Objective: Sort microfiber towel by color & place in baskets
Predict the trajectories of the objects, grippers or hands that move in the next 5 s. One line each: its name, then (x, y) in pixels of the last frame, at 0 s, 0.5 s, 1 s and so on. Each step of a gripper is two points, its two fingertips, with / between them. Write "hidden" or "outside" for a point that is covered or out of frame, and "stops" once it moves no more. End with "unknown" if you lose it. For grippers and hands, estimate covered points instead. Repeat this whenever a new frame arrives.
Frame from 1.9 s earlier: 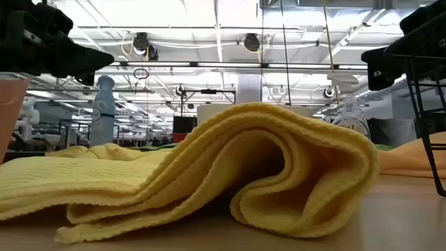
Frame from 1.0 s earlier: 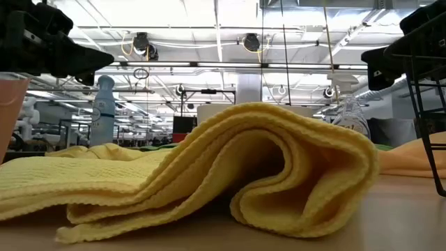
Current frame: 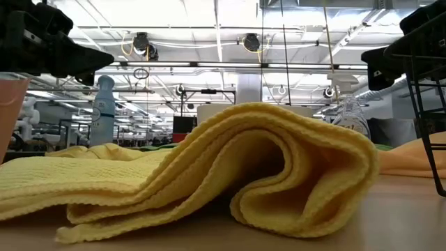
robot's left gripper: (112, 61)/(110, 60) (112, 61)/(110, 60) (112, 61)/(110, 60) (112, 61)/(110, 60) (112, 61)/(110, 60) (104, 23)/(103, 23) outside outside outside outside outside
robot's right gripper: (362, 57)/(362, 57) (362, 57)/(362, 57) (362, 57)/(362, 57) (362, 57)/(362, 57) (362, 57)/(362, 57) (362, 57)/(362, 57) (362, 54)/(362, 54) (360, 52)/(360, 52) (364, 44)/(364, 44) outside outside

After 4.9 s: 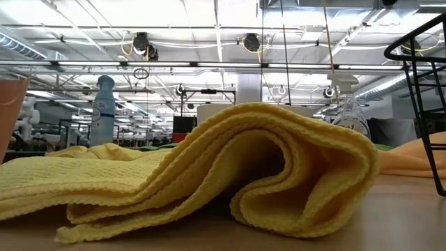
green microfiber towel: (174, 151) (174, 151) (174, 151) (174, 151) (174, 151) (174, 151) (174, 151) (174, 151) (174, 145) (179, 124) (195, 87)
robot's left gripper: outside outside (155, 1)/outside (168, 58)/(169, 56) (165, 109)/(173, 110) (167, 135)/(179, 142) (167, 159)/(178, 167) (169, 161)/(171, 162) (173, 145)/(174, 145) (178, 104)/(179, 104) (188, 65)/(188, 66)
robot's right gripper: outside outside (325, 21)/(323, 28) (322, 42)/(319, 48) (310, 41)/(308, 48) (293, 54)/(293, 60) (291, 67)/(290, 72) (290, 66)/(290, 71) (291, 67)/(291, 73) (293, 71)/(293, 77) (272, 49)/(273, 56)

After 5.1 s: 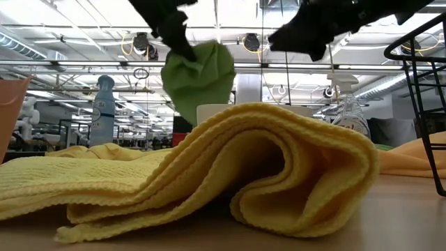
green microfiber towel: (199, 79) (223, 50) (225, 41) (227, 37) (231, 43) (235, 44) (237, 42) (239, 39) (240, 35) (241, 31) (252, 23)
robot's left gripper: (192, 57)/(192, 57) (208, 25)/(208, 26) (214, 14)/(214, 15) (214, 17)/(214, 18) (215, 19)/(215, 20) (218, 15)/(218, 15) (220, 11)/(220, 11) (227, 20)/(226, 20) (234, 14)/(234, 14) (236, 14)/(235, 15) (212, 18)/(214, 19)
robot's right gripper: (268, 39)/(270, 46) (278, 61)/(285, 59) (255, 61)/(262, 52) (259, 11)/outside (280, 26)/outside (286, 54)/(280, 8) (269, 34)/outside (263, 21)/outside (256, 26)/outside (249, 3)/(250, 0) outside

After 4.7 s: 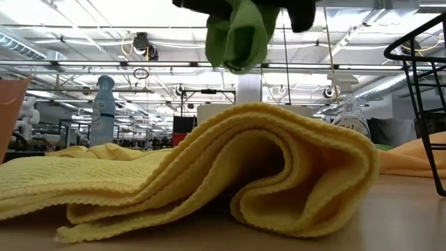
green microfiber towel: (241, 29) (260, 19) (278, 8) (291, 1) (285, 5) (278, 10) (273, 15) (261, 12) (252, 4) (256, 0) (256, 0)
robot's left gripper: (230, 14)/(230, 14) (196, 33)/(198, 35) (205, 35)/(210, 33) outside outside outside (267, 2)/outside outside outside outside outside

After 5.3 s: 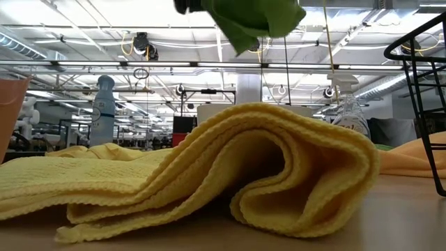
green microfiber towel: (254, 8) (257, 46) (252, 78) (247, 92) (253, 89) (260, 93) (256, 99) hidden hidden (255, 115) (255, 115)
robot's left gripper: (239, 7)/outside (204, 21)/(209, 11) (203, 20)/(209, 10) (200, 20)/(209, 13) (197, 27)/(204, 21) (196, 27)/(203, 22) (197, 29)/(202, 22) (197, 29)/(203, 21) (196, 29)/(201, 22) (195, 31)/(201, 24) (198, 36)/(205, 30)
robot's right gripper: outside (257, 18)/(257, 19) (239, 82)/(239, 82) (237, 106)/(238, 103) (241, 92)/(245, 90) (276, 82)/(275, 93) (307, 70)/(299, 90) (253, 83)/(252, 90) (249, 130)/(249, 131) (264, 64)/(264, 67) (337, 101)/(338, 100)

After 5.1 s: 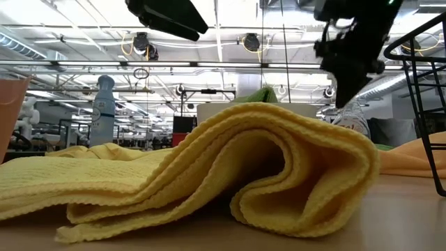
green microfiber towel: (354, 151) (354, 151) (354, 151) (354, 151) (352, 147) (322, 81) (297, 18) (283, 10) (269, 2) (252, 14) (251, 32)
robot's left gripper: (198, 37)/(206, 32) (200, 47)/(208, 46) (202, 47)/(211, 44) (203, 46)/(211, 44) (203, 46)/(211, 43) (212, 33)/(223, 27) outside outside outside outside (224, 6)/(224, 5)
robot's right gripper: (338, 108)/(339, 107) (357, 139)/(366, 134) (351, 160)/(366, 154) (356, 168)/(363, 165) (345, 155)/(345, 155) (308, 59)/(308, 59) outside outside outside outside/(277, 6) outside

